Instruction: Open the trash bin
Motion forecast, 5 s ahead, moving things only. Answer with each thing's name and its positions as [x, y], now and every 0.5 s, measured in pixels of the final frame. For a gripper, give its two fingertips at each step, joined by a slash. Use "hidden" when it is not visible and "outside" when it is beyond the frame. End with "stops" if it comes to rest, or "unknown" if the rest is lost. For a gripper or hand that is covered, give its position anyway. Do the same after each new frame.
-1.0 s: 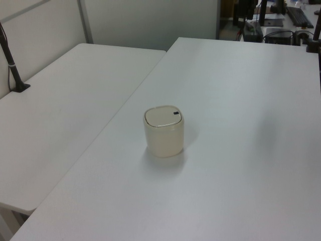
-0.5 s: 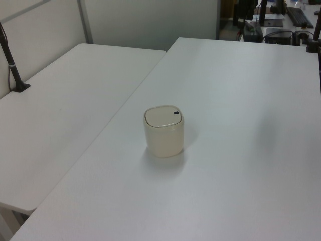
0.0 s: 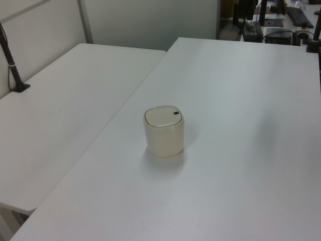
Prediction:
gripper: [249, 21]/[241, 29] [249, 21]/[241, 29] [249, 22]/[241, 30] [247, 28]/[236, 36] [236, 50]/[223, 58] [197, 68]/[189, 69] [175, 92]/[174, 92] [169, 102]/[169, 102] [169, 111]/[169, 111] [171, 115]/[170, 115] [168, 100]/[168, 100]

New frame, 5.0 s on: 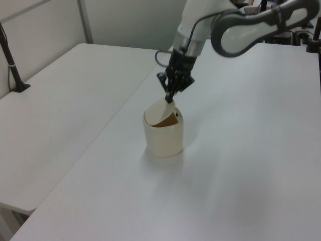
gripper: [168, 100]/[168, 100] [185, 72]/[185, 72] [214, 51]/[214, 52] [227, 41]/[227, 41] [234, 28]/[234, 28] [232, 36]/[232, 36] [232, 38]/[232, 38] [233, 37]/[233, 37] [236, 33]/[234, 36] [240, 26]/[233, 35] [241, 25]/[235, 34]

